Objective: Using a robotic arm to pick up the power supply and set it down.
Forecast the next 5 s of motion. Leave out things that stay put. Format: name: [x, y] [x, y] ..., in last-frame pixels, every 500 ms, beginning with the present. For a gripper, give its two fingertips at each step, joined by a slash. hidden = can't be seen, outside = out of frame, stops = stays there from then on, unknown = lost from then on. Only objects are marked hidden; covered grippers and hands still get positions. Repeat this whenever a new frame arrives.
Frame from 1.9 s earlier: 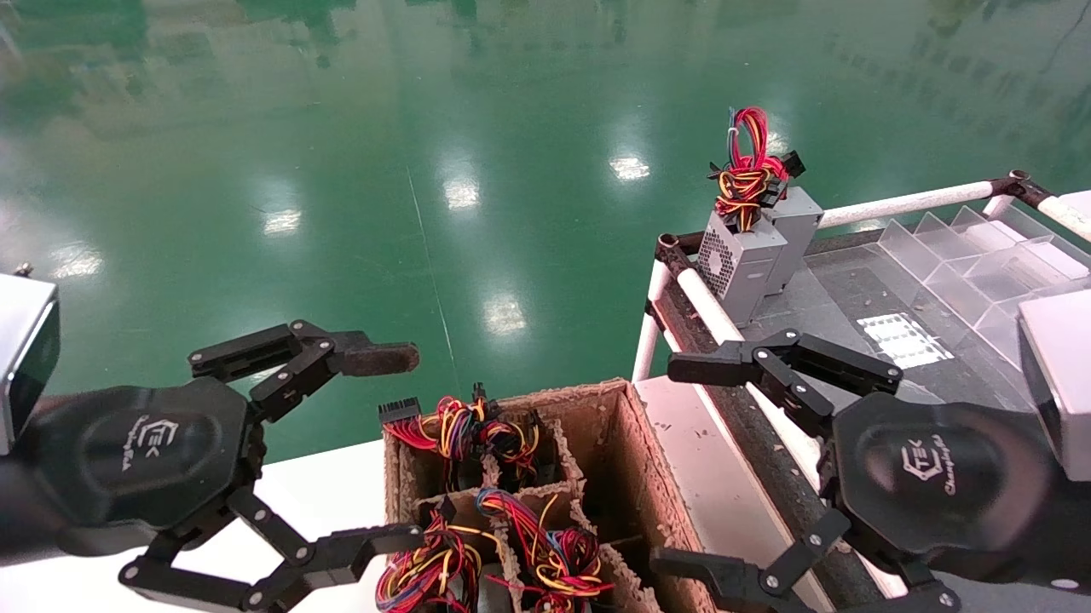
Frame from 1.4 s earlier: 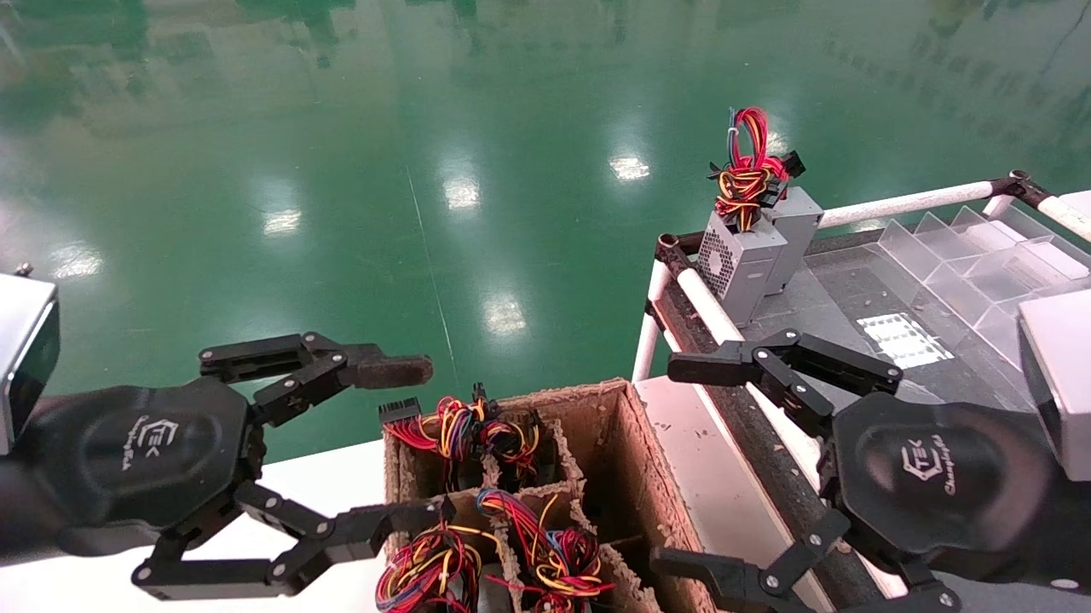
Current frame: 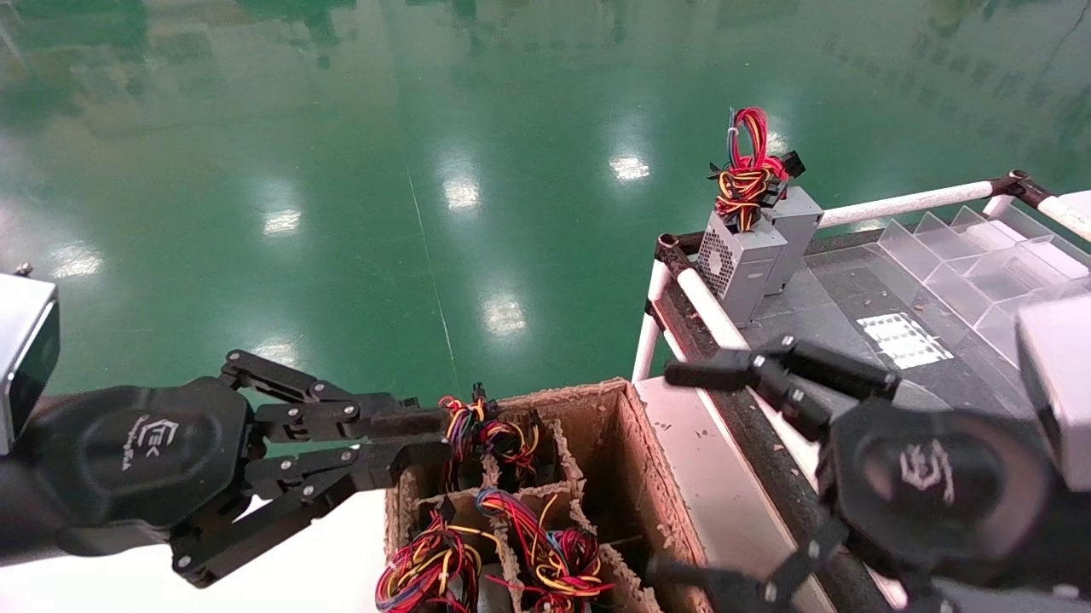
grey power supply with cable bundle: hidden hidden hidden hidden hidden hidden hidden [592, 591] [682, 476] [808, 352] [876, 309]
robot's left gripper: [291, 451]/[292, 435] [285, 475]/[290, 415] [266, 514]/[277, 386] [245, 542]/[263, 369] stops
robot's right gripper: [631, 536]/[649, 402] outside/[623, 546] outside outside outside outside outside [580, 586]/[582, 571] [669, 352]/[673, 338] [814, 212]/[820, 201] [911, 205]/[919, 196]

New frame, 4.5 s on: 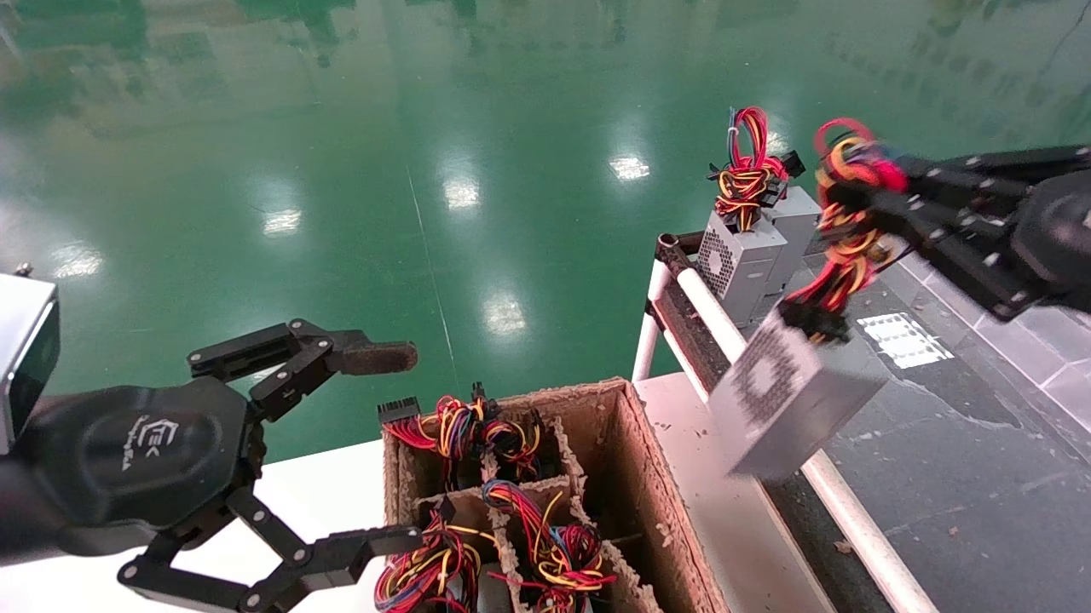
grey power supply with cable bundle: [808, 352] [876, 309] [876, 342] [871, 330] [861, 332] [803, 303] [771, 283] [755, 278] [759, 284] [754, 299] [753, 301]
robot's right gripper: [814, 212]/[820, 201] [911, 205]/[919, 196] [884, 237]/[890, 229] [890, 221]/[896, 212] [871, 221]/[877, 213] [776, 207]/[782, 199] [728, 191]/[733, 183] [718, 183]/[723, 176] [728, 189]/[734, 182] [737, 187]/[752, 171] [744, 155]/[782, 116]

